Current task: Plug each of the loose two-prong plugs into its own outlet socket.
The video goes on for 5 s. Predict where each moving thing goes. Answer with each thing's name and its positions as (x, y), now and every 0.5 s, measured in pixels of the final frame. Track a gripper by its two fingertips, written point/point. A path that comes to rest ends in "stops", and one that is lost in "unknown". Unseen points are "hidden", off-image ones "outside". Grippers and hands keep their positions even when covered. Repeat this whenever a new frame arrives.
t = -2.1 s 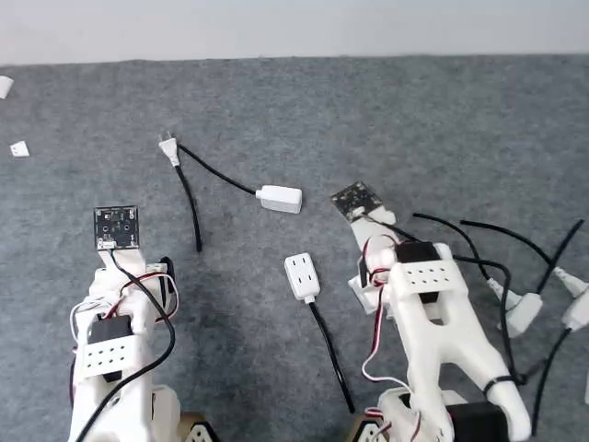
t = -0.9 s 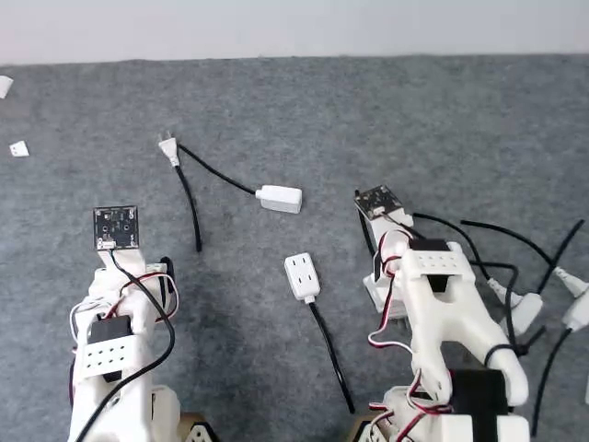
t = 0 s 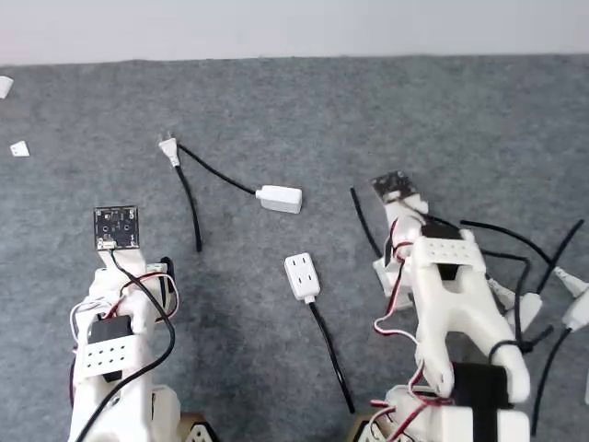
white two-prong plug with black cord: (376, 249) (290, 216) (198, 224) hidden hidden (299, 218) (302, 221) (299, 225) (297, 230) (294, 234) (296, 238)
left gripper: (131, 262)/(165, 258) (138, 265)/(172, 267) (170, 272)/(191, 291) (170, 274)/(193, 295) (154, 267)/(182, 276) (144, 263)/(176, 264) stops
right gripper: (387, 277)/(401, 272) (317, 261)/(329, 250) (242, 266)/(252, 255) (246, 262)/(257, 250) (281, 259)/(293, 251) (303, 258)/(316, 252) (305, 261)/(318, 255) (303, 264)/(316, 258) (302, 268)/(314, 261) (300, 272)/(313, 264) (300, 279)/(315, 270)

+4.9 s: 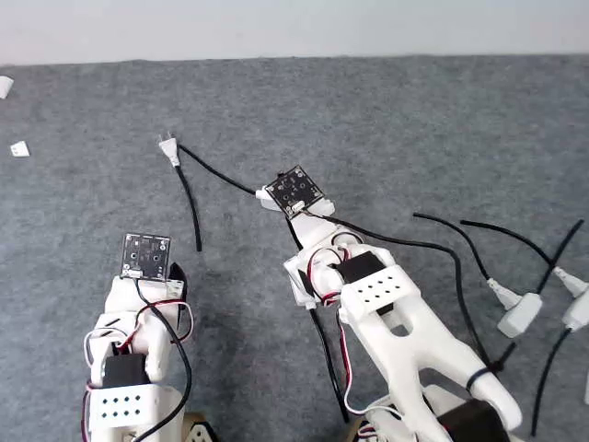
white two-prong plug with black cord: (297, 239) (293, 231) (316, 213) (430, 215) (544, 266) hidden hidden hidden hidden (444, 281) (444, 281)
white outlet socket with black cord: (314, 317) (314, 317) (331, 308) (403, 302) (479, 317) hidden hidden hidden hidden (477, 320) (477, 320)
left gripper: (144, 263)/(176, 263) (144, 263)/(176, 263) (144, 263)/(176, 263) (140, 261)/(172, 261) (134, 259)/(167, 258) (133, 261)/(166, 260) (156, 240)/(185, 247) (183, 215)/(206, 231) (202, 198)/(220, 221) (221, 181)/(234, 210) (238, 183)/(247, 212)
right gripper: (302, 277)/(316, 269) (295, 285)/(315, 273) (312, 278)/(336, 267) (401, 269)/(425, 270) (492, 286)/(516, 300) (489, 286)/(519, 301) (463, 284)/(497, 292) (446, 283)/(481, 285) (441, 281)/(477, 280) (435, 280)/(472, 274) (434, 280)/(471, 274)

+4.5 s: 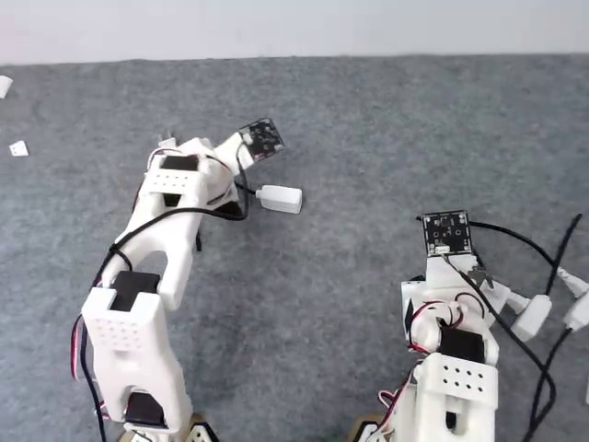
white outlet socket with black cord: (254, 189) hidden hidden hidden (237, 234) (248, 253) (257, 269) (258, 272) (254, 269) (228, 266) (221, 266)
left gripper: (221, 181)/(234, 210) (238, 183)/(247, 212) (256, 185)/(260, 214) (266, 189)/(270, 215) (250, 202)/(268, 215) (251, 221)/(274, 229) (254, 233)/(287, 241) (253, 228)/(288, 248) (251, 229)/(274, 248) (227, 228)/(249, 241) (202, 224)/(228, 234)

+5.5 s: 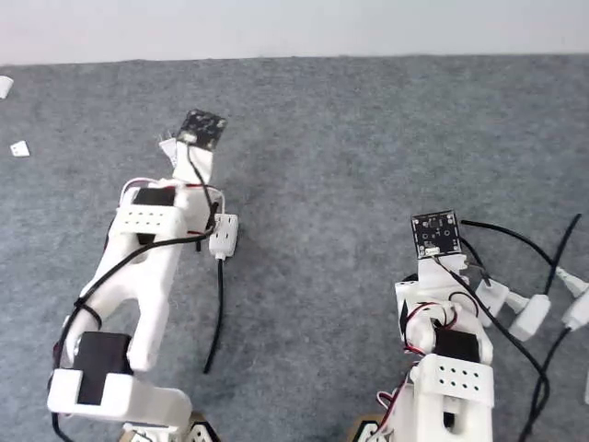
white two-prong plug with black cord: (184, 183) (184, 183) (184, 183) (179, 187) (171, 193) (171, 194) (172, 196) (173, 197) (195, 213) (231, 238) (255, 256)
left gripper: (179, 219)/(210, 227) (173, 203)/(204, 207) (167, 187)/(198, 187) (163, 182)/(192, 180) (162, 192)/(187, 190) (164, 199)/(187, 199) (167, 208)/(185, 207) (169, 216)/(183, 216) (190, 224)/(201, 225) (222, 233)/(232, 236) (245, 250)/(255, 254)

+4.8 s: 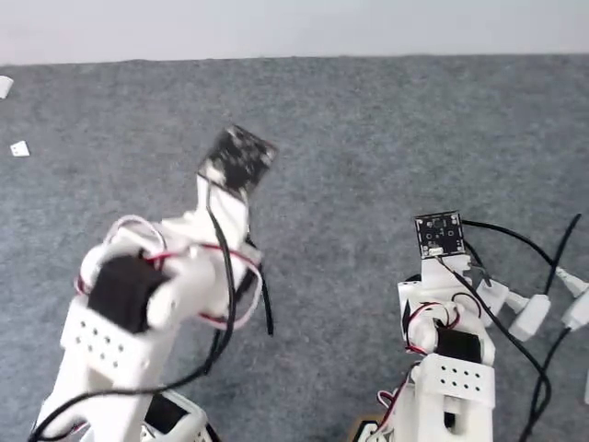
white two-prong plug with black cord: (253, 253) (257, 261) (255, 255) (255, 253) (255, 253) (256, 252) (260, 249) (257, 253) (257, 251) (258, 249) (268, 252)
left gripper: (241, 238)/(251, 242) (251, 268)/(261, 273) (248, 292)/(269, 306) (248, 295)/(276, 309) (256, 296)/(277, 302) (264, 294)/(274, 297) (274, 292)/(284, 296) (272, 287)/(283, 292) (269, 291)/(279, 295) (265, 294)/(275, 298) (279, 292)/(289, 295)

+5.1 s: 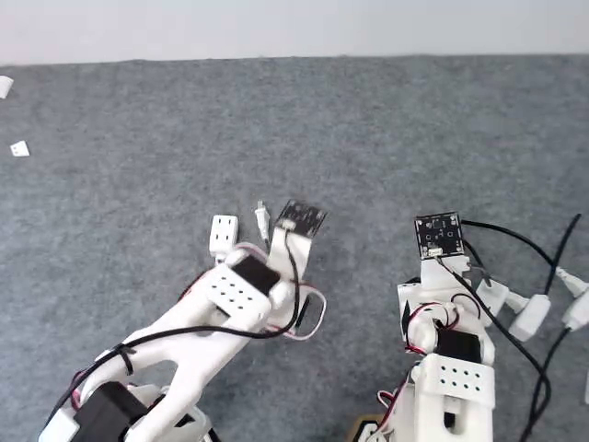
white two-prong plug with black cord: (444, 281) (444, 281) (444, 281) (444, 281) (444, 281) (414, 261) (407, 256) stops
white outlet socket with black cord: (477, 320) (477, 320) (477, 320) (477, 320) (476, 320) (460, 314) stops
white two-prong plug with black cord: (271, 252) hidden hidden (285, 392) (285, 392) (285, 392) hidden hidden (285, 392) stops
left gripper: (283, 291)/(293, 295) (292, 260)/(303, 265) (308, 285)/(324, 298) (278, 261)/(303, 275) (212, 249)/(244, 260) (131, 274)/(164, 273) (99, 285)/(131, 278) (81, 290)/(110, 281) stops
right gripper: (432, 280)/(468, 274) (432, 280)/(468, 274) (432, 280)/(468, 274) (433, 281)/(470, 275) (425, 281)/(462, 278) (364, 330)/(376, 302) (327, 361)/(318, 329) (299, 385)/(271, 355) (294, 382)/(276, 355) (296, 380)/(280, 357) (298, 373)/(285, 355)

